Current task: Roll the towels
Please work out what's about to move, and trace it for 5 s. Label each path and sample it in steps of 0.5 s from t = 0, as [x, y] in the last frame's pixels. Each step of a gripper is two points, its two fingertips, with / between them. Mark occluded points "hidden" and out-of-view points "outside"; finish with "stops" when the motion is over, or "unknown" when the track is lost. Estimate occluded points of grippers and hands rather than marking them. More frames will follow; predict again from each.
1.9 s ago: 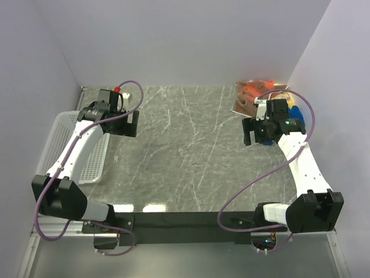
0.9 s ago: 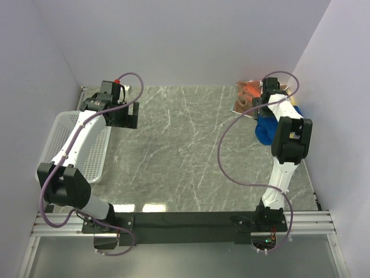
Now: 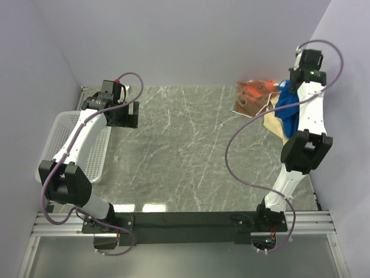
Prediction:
blue towel: [290, 109] [280, 103] [230, 132] [202, 148] [202, 148] [198, 152] stops
robot's left gripper: [116, 125]/[136, 127] [118, 121]/[138, 122] [114, 113]/[131, 112] [149, 141]/[159, 145] [175, 160]/[181, 167] [155, 154]/[162, 159] [147, 142]/[158, 150] [144, 145]/[155, 149] [144, 155]/[152, 157] [148, 156]/[149, 156] [146, 151]/[146, 151]
robot's right gripper: [296, 91]/[296, 91] [282, 73]/[282, 73] [191, 149]/[201, 140] [211, 126]/[220, 123] [216, 140]/[224, 138] [220, 161]/[227, 159] [239, 142]/[247, 140] [251, 139]/[258, 139] [248, 138]/[253, 138] [249, 142]/[249, 142] [252, 137]/[252, 137]

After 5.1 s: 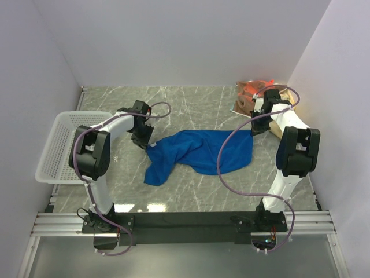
blue towel: [199, 153] [199, 153] [199, 153] [198, 130] [197, 133] [201, 164] [196, 161] stops
robot's left gripper: [144, 148]/[147, 149] [144, 146]/[150, 149] [147, 148]/[147, 148] [132, 107]/[132, 107] [119, 124]/[119, 124] [128, 134]/[128, 134] [139, 132]/[139, 132] [135, 123]/[143, 126] [128, 159]/[131, 160] [134, 181]/[136, 182] [130, 183]/[131, 185]
robot's right gripper: [252, 135]/[252, 135] [251, 136]/[251, 136] [251, 137]/[251, 137] [266, 113]/[266, 113] [281, 128]/[281, 128] [269, 133]/[269, 133] [250, 133]/[250, 133] [248, 128]/[259, 127] [256, 166]/[259, 165] [253, 181]/[254, 181] [257, 182]/[257, 181]

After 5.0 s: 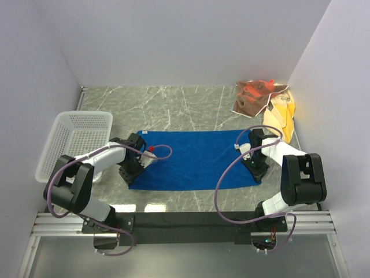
blue towel: [194, 160] [194, 160] [194, 160] [194, 160] [194, 160] [194, 160] [194, 160] [194, 155] [194, 151] [194, 155] [194, 160]
robot's left gripper: [129, 184]/[130, 185] [126, 184]/[127, 185] [131, 152]/[138, 158] [128, 128]/[137, 132] [132, 129]/[141, 131] [136, 130]/[142, 132] [139, 132]/[142, 132] [141, 128]/[141, 128] [138, 121]/[138, 121] [133, 139]/[133, 139] [131, 142]/[131, 142]
robot's right gripper: [257, 182]/[257, 181] [257, 182]/[258, 182] [250, 153]/[253, 151] [250, 132]/[255, 131] [249, 130]/[254, 130] [249, 132]/[251, 132] [250, 132]/[250, 132] [251, 130]/[251, 130] [253, 124]/[253, 124] [253, 136]/[253, 136] [259, 143]/[259, 143]

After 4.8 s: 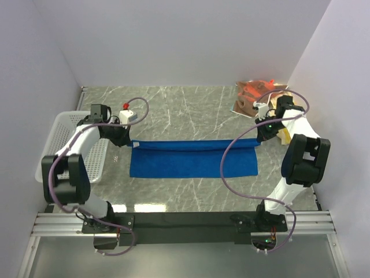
robot's left gripper: [131, 142]/[131, 142] [131, 152]/[131, 152] [131, 162]/[131, 162] [129, 159]/[129, 159] [130, 167]/[130, 167] [130, 168]/[130, 168] [129, 168]/[129, 169] [127, 168]/[129, 173] [131, 162]/[134, 168] [135, 167]/[136, 169] [133, 170]/[134, 172]
robot's right gripper: [258, 141]/[258, 141] [257, 156]/[257, 156] [256, 162]/[256, 162] [259, 161]/[259, 161] [258, 169]/[258, 169] [258, 169]/[258, 169] [258, 167]/[260, 166] [258, 159]/[262, 156] [251, 162]/[254, 160] [254, 164]/[254, 164] [256, 167]/[256, 167]

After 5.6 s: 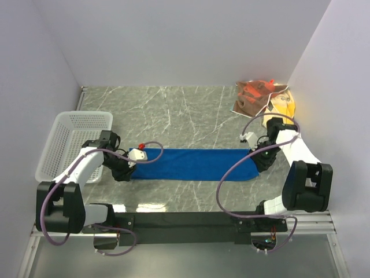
blue towel: [193, 164] [193, 164] [193, 164] [193, 164] [193, 163] [193, 160] [193, 158] [193, 158] [193, 158] [196, 158] [208, 158]
robot's left gripper: [129, 175]/[130, 180] [128, 144]/[134, 153] [130, 145]/[136, 154] [133, 150]/[137, 156] [133, 150]/[136, 155] [135, 152]/[135, 152] [134, 148]/[134, 148] [131, 140]/[137, 146] [127, 121]/[138, 128] stops
robot's right gripper: [259, 171]/[261, 168] [257, 150]/[264, 145] [251, 153]/[256, 147] [252, 155]/[254, 150] [251, 154]/[255, 148] [252, 150]/[252, 150] [254, 149]/[254, 149] [255, 141]/[261, 138] [252, 152]/[264, 154] [246, 158]/[255, 159] [257, 159]/[257, 159]

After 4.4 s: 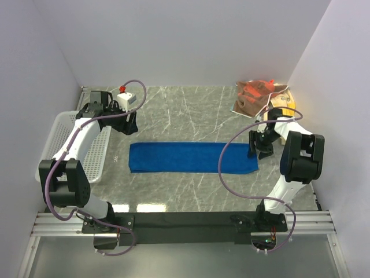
blue towel: [193, 158] [205, 158] [210, 158] [198, 157] [193, 157] stops
robot's left gripper: [128, 124]/[138, 130] [128, 124]/[138, 129] [129, 124]/[141, 129] [133, 123]/[146, 127] [131, 122]/[145, 123] [130, 124]/[145, 126] [153, 127]/[160, 130] [186, 139]/[189, 141] [191, 151]/[197, 154] [191, 144]/[197, 147] [189, 149]/[189, 149]
robot's right gripper: [248, 157]/[258, 158] [250, 159]/[250, 159] [267, 153]/[267, 153] [220, 150]/[220, 150] [200, 151]/[200, 151] [192, 150]/[196, 151] [212, 132]/[213, 132] [224, 142]/[225, 142] stops

